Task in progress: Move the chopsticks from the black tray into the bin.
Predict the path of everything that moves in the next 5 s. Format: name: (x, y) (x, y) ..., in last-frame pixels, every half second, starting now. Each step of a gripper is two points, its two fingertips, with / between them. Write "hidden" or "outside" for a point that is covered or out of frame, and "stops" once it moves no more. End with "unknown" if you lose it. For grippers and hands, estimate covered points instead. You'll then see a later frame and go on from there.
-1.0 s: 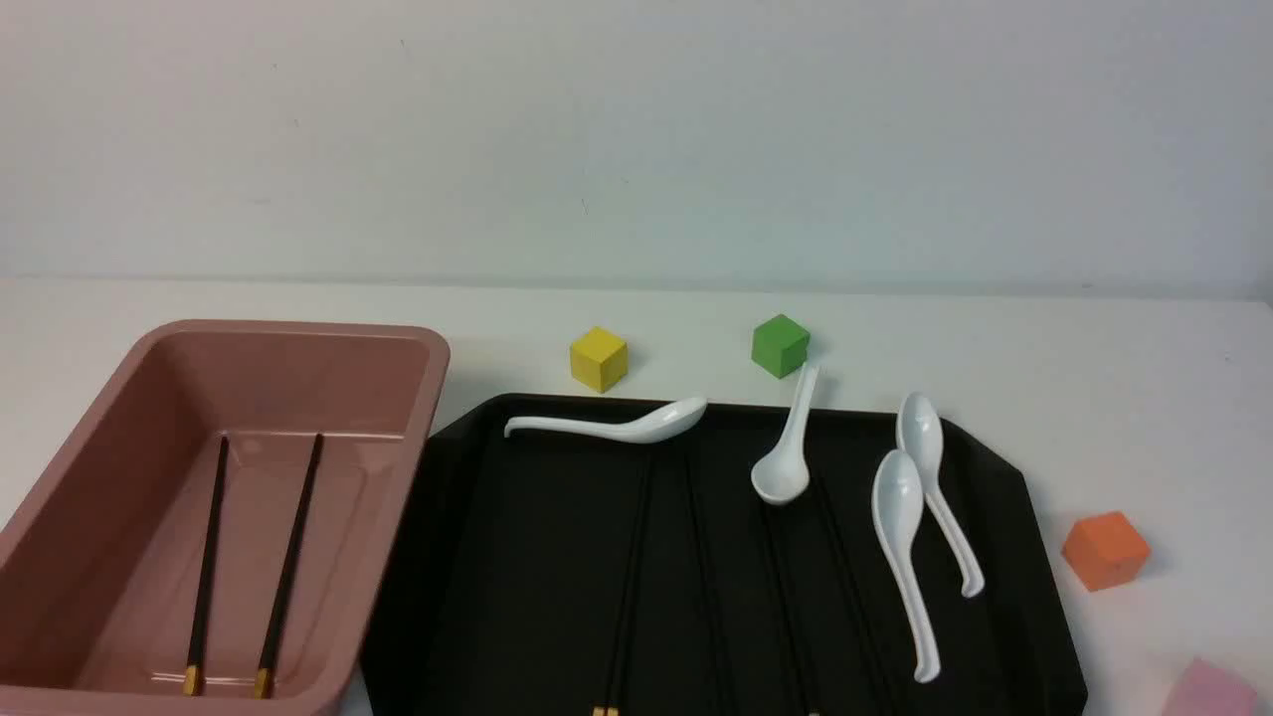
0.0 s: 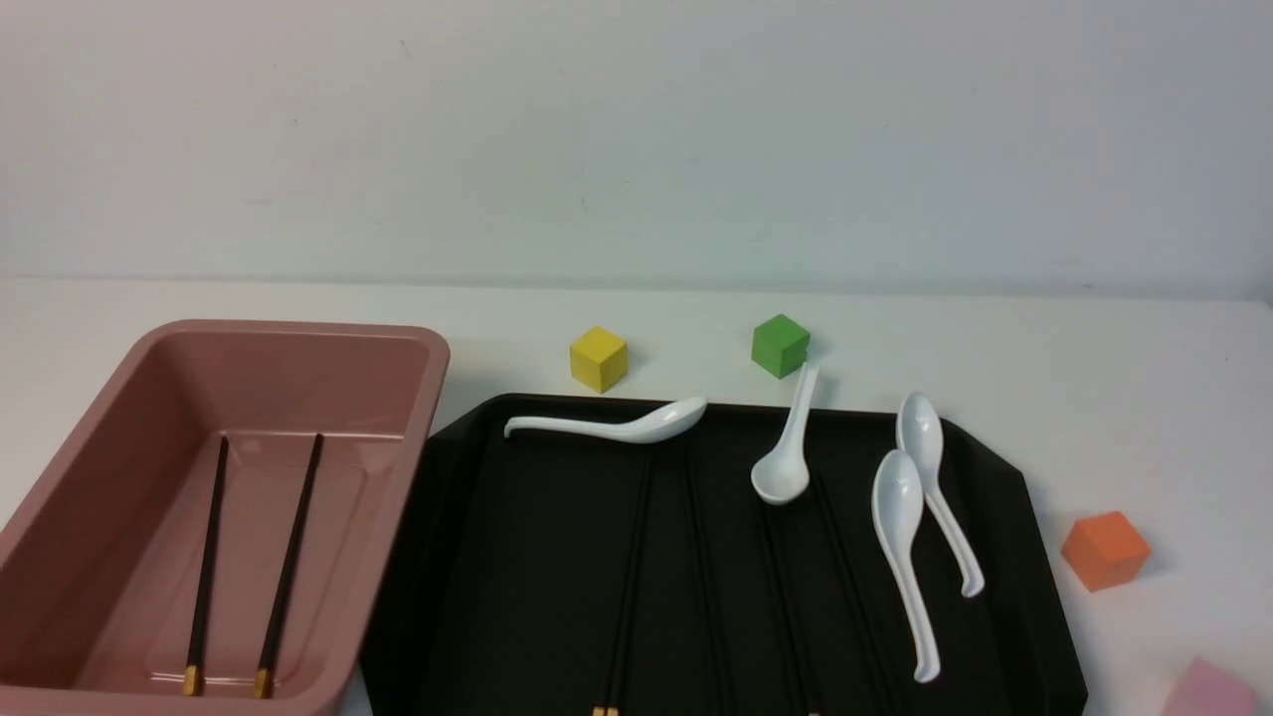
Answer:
black gold-banded chopstick: (625, 591) (625, 591) (625, 591) (625, 591) (625, 591) (585, 534) (545, 477) (291, 493) (212, 539) (227, 565) (227, 565)
black gold-banded chopstick: (633, 591) (633, 591) (633, 591) (633, 591) (633, 591) (596, 534) (559, 477) (305, 492) (240, 538) (265, 565) (265, 565)
black chopstick: (706, 587) (706, 587) (706, 587) (706, 587) (706, 587) (719, 587) (732, 587) stops
robot's left gripper: outside outside outside outside (558, 656)/(623, 665) (599, 667)/(648, 676) (531, 533)/(555, 534) (154, 519)/(180, 516) (113, 578)/(170, 570) (125, 665)/(125, 665) outside

